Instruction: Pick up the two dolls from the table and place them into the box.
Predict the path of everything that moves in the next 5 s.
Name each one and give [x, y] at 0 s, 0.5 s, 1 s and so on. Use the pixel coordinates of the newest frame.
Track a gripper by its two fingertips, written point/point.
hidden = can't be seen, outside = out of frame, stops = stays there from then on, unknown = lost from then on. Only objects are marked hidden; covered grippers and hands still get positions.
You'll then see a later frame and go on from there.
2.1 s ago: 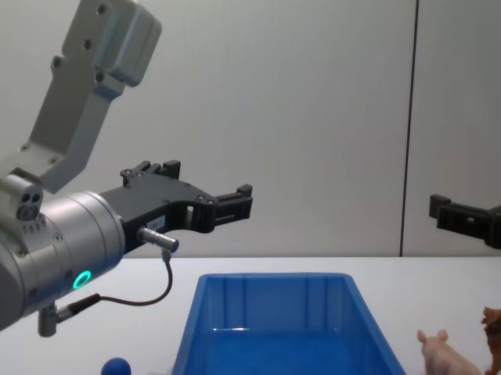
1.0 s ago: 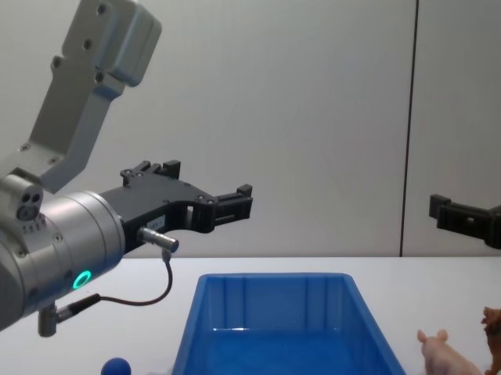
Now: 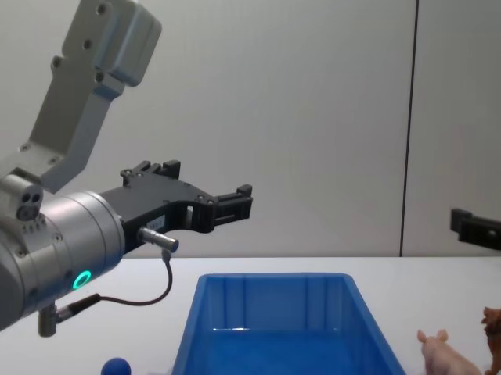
brown toy lion: [499, 348] [499, 348] [499, 348] [499, 348] [499, 331] [495, 288] [435, 272] [362, 263] [287, 345] [268, 369] [267, 370]
right gripper: [458, 223]/[499, 208] [487, 275]/[499, 261] [493, 326]/[499, 311] [490, 361]/[499, 346] [491, 355]/[499, 341] [485, 308]/[499, 294] [425, 292]/[446, 280] [351, 284]/[378, 274] [310, 288]/[357, 273] [336, 278]/[397, 262] [380, 304]/[447, 288]

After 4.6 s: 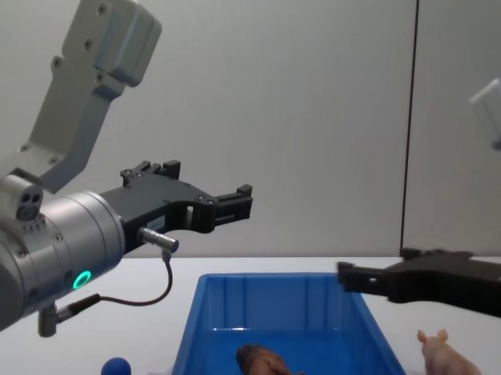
pink toy pig: [449, 363] [449, 363] [449, 363] [445, 362] [442, 353] [428, 296] [373, 275] [327, 324] [318, 357] stops
left gripper: [174, 171]/[246, 200] [174, 171]/[246, 200] [174, 171]/[246, 200] [174, 171]/[246, 200] [174, 171]/[246, 200] [174, 171]/[246, 200] [174, 171]/[246, 200] [174, 171]/[246, 200] [174, 171]/[246, 200] [170, 173]/[242, 202] [143, 189]/[215, 217]
right gripper: [344, 276]/[407, 259] [389, 311]/[457, 295] [422, 350]/[495, 334] [424, 373]/[483, 363] [433, 371]/[474, 367] [416, 322]/[459, 312] [360, 277]/[400, 267] [314, 265]/[366, 253] [336, 265]/[404, 252] [382, 264]/[458, 251] [406, 262]/[484, 251]

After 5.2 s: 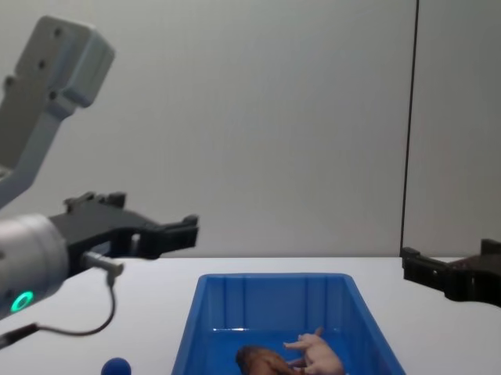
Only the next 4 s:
blue rounded toy: [116, 373] [116, 373] [116, 373] [115, 373] [115, 372] [131, 357] [179, 347] [226, 336] [265, 328]
left gripper: [118, 203]/[191, 230] [63, 266]/[139, 290] [60, 320]/[133, 344] [81, 353]/[144, 373] [100, 366]/[139, 372] [117, 340]/[147, 349] [167, 285]/[205, 297] [218, 230]/[262, 245] [258, 187]/[308, 204]

